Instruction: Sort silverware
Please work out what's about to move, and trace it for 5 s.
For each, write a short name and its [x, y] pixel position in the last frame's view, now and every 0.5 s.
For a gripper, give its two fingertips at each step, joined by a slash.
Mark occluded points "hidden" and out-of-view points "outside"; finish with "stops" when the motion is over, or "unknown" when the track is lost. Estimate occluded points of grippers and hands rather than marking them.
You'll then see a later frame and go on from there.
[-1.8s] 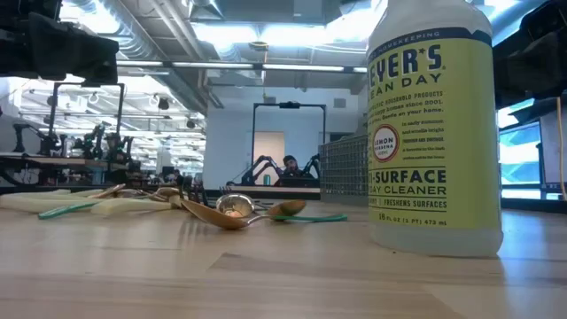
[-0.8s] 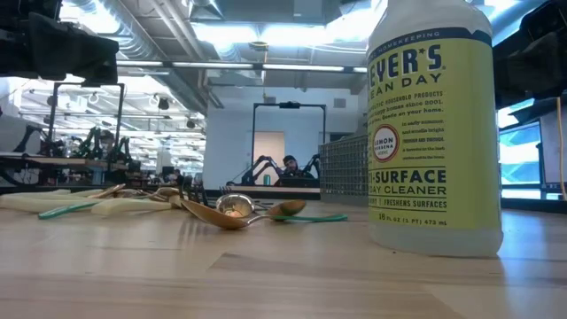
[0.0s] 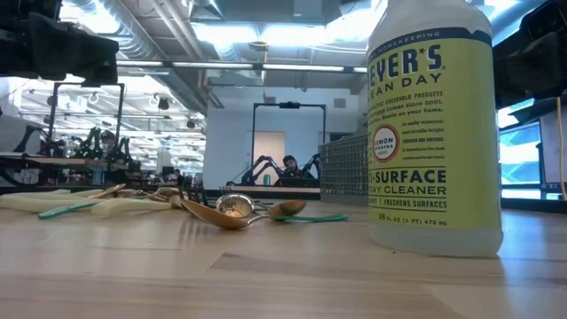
robot's left gripper: [117, 53]/[117, 53] [117, 53]/[117, 53] [117, 53]/[117, 53] [117, 53]/[117, 53] [117, 53]/[117, 53] [120, 54]/[120, 54] [120, 54]/[120, 54] [121, 55]/[121, 55] outside outside outside

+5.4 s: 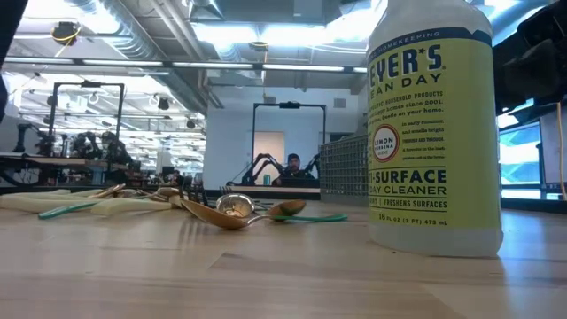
yellow-labelled spray bottle: [432, 124] [432, 124] [432, 124] [432, 124] [432, 124] [432, 124] [437, 124] [444, 124] [448, 124] [444, 108] [432, 68]
robot's left gripper: outside outside outside outside outside [378, 10]/outside outside outside outside outside outside
robot's right gripper: [469, 83]/[469, 83] [466, 90]/[466, 90] [465, 103]/[465, 103] [464, 102]/[464, 102] stops

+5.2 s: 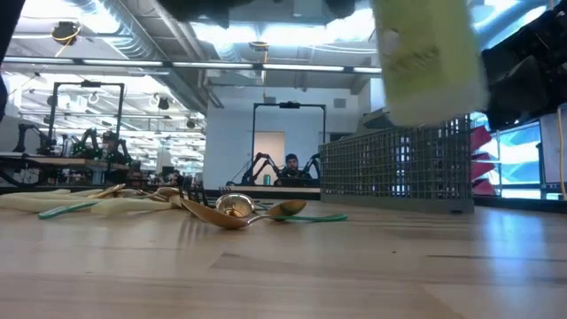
yellow-labelled spray bottle: [427, 51] [300, 24] [215, 17] [184, 47] [175, 94] [165, 118] [155, 143] [157, 146] stops
robot's left gripper: outside outside outside [182, 18]/[192, 14] [176, 77]/[187, 75] [157, 107]/[170, 106] [155, 119]/[169, 119] [156, 127]/[170, 127] [154, 127]/[172, 127] [158, 128]/[179, 128] [150, 123]/[172, 126]

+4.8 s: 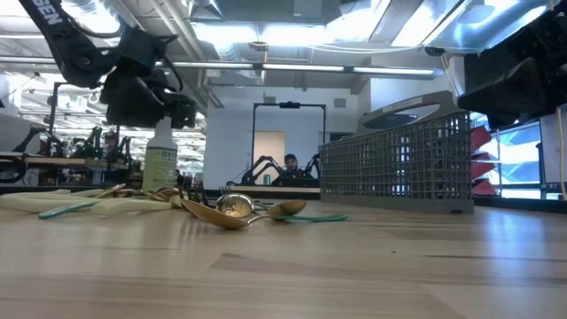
robot's left gripper: [158, 127]/[180, 128] [146, 124]/[169, 129] [172, 125]/[195, 126] [212, 123]/[227, 119] [223, 120]/[223, 114] [234, 78]/[221, 67] [215, 114]/[195, 122] [204, 135]/[179, 148] [214, 165]/[186, 180] [214, 194]/[181, 210] [204, 199]/[175, 211]
robot's right gripper: [459, 104]/[459, 104] [459, 104]/[459, 104] [460, 104]/[460, 104] [458, 71]/[458, 71] [458, 65]/[458, 65] [458, 67]/[458, 67] [457, 68]/[457, 68] [457, 68]/[457, 68] [457, 71]/[457, 71] [458, 76]/[457, 76] [458, 77]/[458, 77]

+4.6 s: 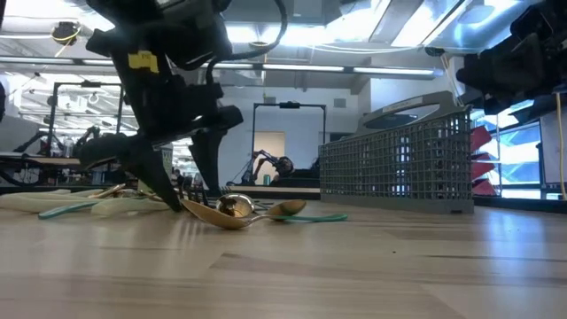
cream-handled knife: [179, 201] [181, 201] [189, 203] [197, 203] [207, 190] [218, 157] [251, 139] [314, 81] [333, 28] [337, 50] [339, 91]
green-handled gold utensil: [89, 203] [89, 203] [86, 203] [81, 203] [71, 202] [61, 196] hidden hidden hidden hidden hidden
cream-handled utensil: [131, 206] [131, 206] [125, 206] [118, 206] stops
black fork: [192, 194] [190, 194] [200, 197] [209, 198] [210, 195] [205, 207] stops
shiny silver spoon: [236, 206] [236, 206] [237, 206] [240, 206] [248, 206] stops
robot's left gripper: [214, 195]/[181, 210] [200, 200]/[174, 211] [192, 208]/[177, 212] [187, 210]/[179, 211] [184, 190]/[178, 190] [186, 157]/[179, 157] [212, 152]/[206, 153] [286, 111]/[282, 110] [345, 19]/[346, 17] [341, 77]/[343, 76] [340, 101]/[343, 99]
robot's right gripper: [458, 76]/[458, 76] [458, 77]/[458, 77] [458, 77]/[458, 77] [458, 77]/[458, 77] [458, 77]/[458, 77] [458, 77]/[458, 77] [458, 78]/[458, 78] [528, 8]/[528, 8] [518, 13]/[518, 13] [506, 35]/[506, 35] [506, 34]/[506, 34]

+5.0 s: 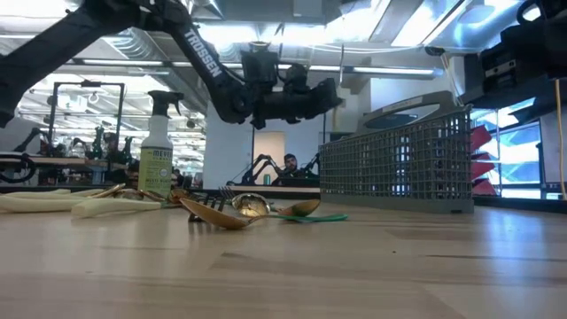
cream-handled knife: [339, 91] [339, 101] [338, 112] [338, 121] [343, 128] [347, 136] [351, 142] stops
robot's left gripper: [340, 101]/[343, 99] [340, 100]/[342, 99] [338, 102]/[340, 101] [334, 106]/[342, 101] [333, 106]/[342, 101] [333, 9]/outside outside [178, 36]/[162, 5] [164, 120]/[165, 112] [139, 185]/[146, 185] [136, 205]/[143, 206]
robot's right gripper: [506, 34]/[506, 34] [504, 35]/[504, 35] [504, 35]/[504, 35] [504, 35]/[504, 35] [504, 35]/[504, 35] [503, 38]/[503, 38] [485, 46]/[485, 46] stops

